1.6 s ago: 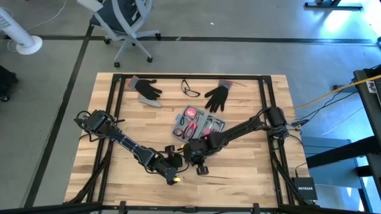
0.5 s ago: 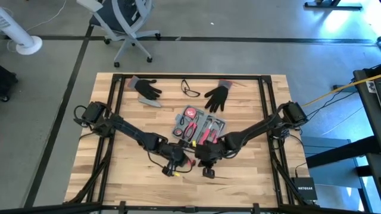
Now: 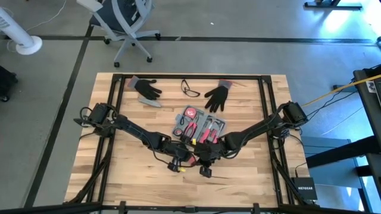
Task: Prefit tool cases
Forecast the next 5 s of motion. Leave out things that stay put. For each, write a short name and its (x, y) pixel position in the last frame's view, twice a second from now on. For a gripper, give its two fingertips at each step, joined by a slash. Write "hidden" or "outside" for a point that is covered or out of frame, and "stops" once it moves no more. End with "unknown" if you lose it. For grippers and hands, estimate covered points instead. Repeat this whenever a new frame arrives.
pink screwdriver bit holder: (192, 159) (192, 158) (191, 161) (186, 174) (186, 170) (187, 165) stops
robot's left gripper: (189, 157)/(189, 157) (191, 156)/(191, 156) (184, 161)/(184, 161) (179, 175)/(179, 175) (180, 164)/(180, 164) (182, 158)/(182, 158) (186, 156)/(186, 156) (179, 171)/(179, 171) (176, 176)/(176, 176) (182, 169)/(182, 169) (182, 171)/(182, 171)
robot's right gripper: (197, 164)/(197, 164) (197, 167)/(197, 167) (197, 165)/(197, 165) (197, 162)/(197, 162) (194, 174)/(194, 174) (189, 174)/(189, 174) (189, 171)/(189, 171) (191, 171)/(191, 171) (192, 175)/(192, 175) stops

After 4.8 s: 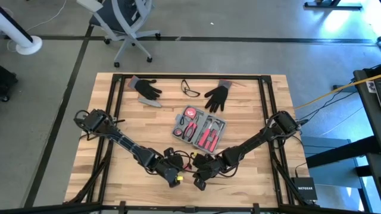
robot's right gripper: (194, 175)/(194, 175) (194, 175)/(194, 175) (193, 164)/(193, 164) (191, 166)/(191, 166) (189, 160)/(189, 160) (195, 169)/(195, 169) (192, 161)/(192, 161) (193, 165)/(193, 165) (191, 166)/(191, 166) (192, 166)/(192, 166) (199, 170)/(199, 169)

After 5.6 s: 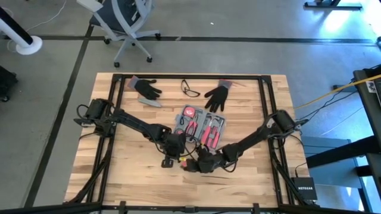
robot's left gripper: (177, 160)/(177, 160) (177, 166)/(177, 166) (180, 160)/(180, 160) (180, 167)/(180, 167) (181, 167)/(181, 167) (180, 167)/(180, 167) (181, 150)/(181, 150) (180, 115)/(180, 115) (168, 117)/(168, 117) (166, 110)/(166, 110) (165, 109)/(165, 109)
robot's right gripper: (186, 170)/(189, 169) (191, 172)/(195, 174) (189, 168)/(193, 169) (188, 167)/(192, 168) (187, 164)/(191, 166) (188, 161)/(191, 162) (191, 162)/(191, 162) (181, 140)/(181, 140) (182, 121)/(182, 121) stops

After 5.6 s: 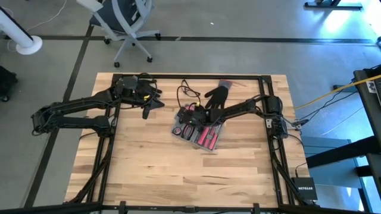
open gray tool case with pink tools: (198, 128) (198, 128) (198, 128) (198, 128) (200, 128) (202, 127) (205, 127) (206, 127) (206, 127) (203, 131) (200, 136)
pink screwdriver bit holder: hidden hidden hidden hidden hidden hidden hidden (190, 121) (190, 121) (187, 127) (183, 134)
robot's left gripper: (164, 105)/(164, 105) (164, 106)/(164, 106) (164, 106)/(164, 106) (164, 104)/(164, 104) (162, 107)/(162, 107) (163, 114)/(163, 114) (169, 116)/(169, 116) (176, 118)/(176, 118) (175, 125)/(175, 125) (176, 128)/(176, 128) (174, 142)/(174, 142)
robot's right gripper: (184, 119)/(184, 120) (183, 120)/(184, 121) (180, 122)/(183, 125) (179, 127)/(182, 129) (184, 123)/(187, 125) (186, 124)/(186, 124) (197, 126)/(197, 126) (224, 120)/(224, 120) (223, 104)/(223, 104) (215, 113)/(215, 113) (202, 118)/(202, 118)

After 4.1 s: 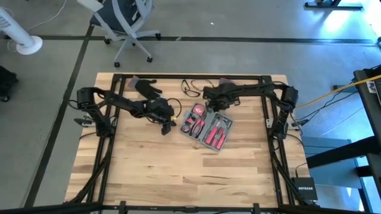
open gray tool case with pink tools: (206, 127) (203, 132) (199, 137) stops
pink screwdriver bit holder: (190, 121) (186, 128) (182, 136) hidden hidden hidden hidden hidden hidden hidden hidden
robot's left gripper: (175, 126)/(175, 126) (176, 131)/(176, 131) (172, 143)/(172, 143) (169, 134)/(169, 134) (177, 143)/(177, 143) (180, 147)/(180, 147) stops
robot's right gripper: (222, 107)/(222, 107) (212, 115)/(212, 115) (197, 118)/(197, 118) (188, 140)/(188, 140) (188, 136)/(188, 136) (188, 138)/(188, 138) (187, 138)/(187, 138) (186, 135)/(186, 135) (180, 132)/(180, 132) (181, 137)/(181, 137) (182, 136)/(182, 136)

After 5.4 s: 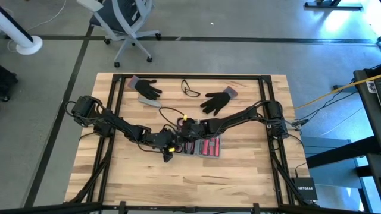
robot's left gripper: (178, 148)/(178, 148) (177, 148)/(177, 148) (178, 147)/(178, 147) (178, 147)/(178, 147) (174, 141)/(174, 141) (157, 121)/(157, 121) (153, 125)/(153, 125) stops
robot's right gripper: (180, 138)/(180, 138) (180, 139)/(180, 139) (179, 131)/(179, 131) (182, 134)/(182, 134) (179, 133)/(179, 133) (181, 130)/(181, 130) (183, 133)/(183, 133) (179, 135)/(179, 135) (176, 133)/(176, 133) (178, 130)/(178, 130) (178, 128)/(178, 128)

